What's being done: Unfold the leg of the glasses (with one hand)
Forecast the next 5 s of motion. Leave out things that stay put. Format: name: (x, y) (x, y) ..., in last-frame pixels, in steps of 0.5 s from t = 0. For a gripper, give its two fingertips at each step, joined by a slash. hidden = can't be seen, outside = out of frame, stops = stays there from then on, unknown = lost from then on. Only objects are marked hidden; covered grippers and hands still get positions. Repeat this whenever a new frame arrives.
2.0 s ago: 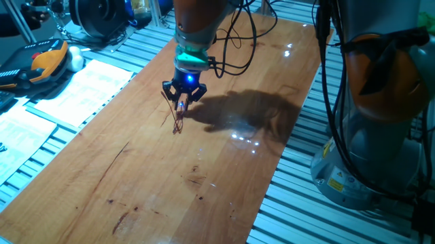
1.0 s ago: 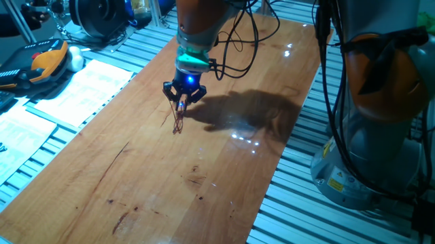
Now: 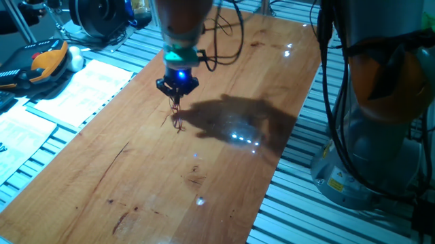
thin-framed red glasses: (176, 114) (176, 109) (173, 102) (173, 100) (175, 101) (178, 102) (176, 105) (175, 108) (173, 110) (170, 112) (168, 115)
gripper: (175, 101)/(176, 101) (174, 94)/(174, 94) (170, 87)/(171, 87) (166, 85)/(167, 85) (165, 84)/(166, 84) (163, 84)/(164, 84) (162, 91)/(162, 91) (158, 98)/(158, 97) (154, 101)/(160, 99) (152, 100)/(163, 98) (160, 103)/(161, 103)

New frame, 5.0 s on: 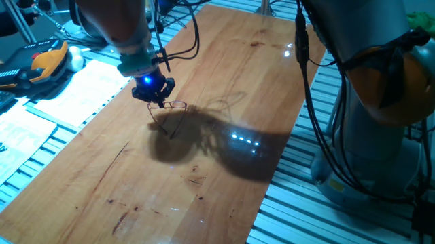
gripper: (160, 103)/(161, 103) (161, 109)/(161, 109) (160, 116)/(160, 116) (160, 119)/(160, 119) (160, 120)/(160, 120) (158, 121)/(158, 121) (159, 115)/(159, 115) stops

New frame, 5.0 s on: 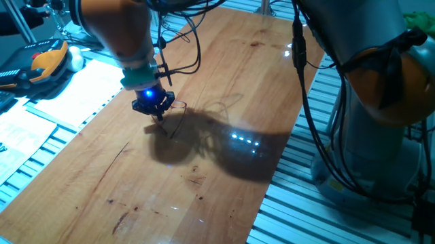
gripper: (159, 117)/(159, 117) (157, 120)/(157, 120) (153, 121)/(153, 121) (148, 123)/(148, 123) (148, 121)/(148, 121) (150, 116)/(150, 116) (160, 106)/(160, 106) (164, 101)/(164, 101) (164, 95)/(164, 95) (164, 90)/(164, 90) (165, 86)/(165, 86)

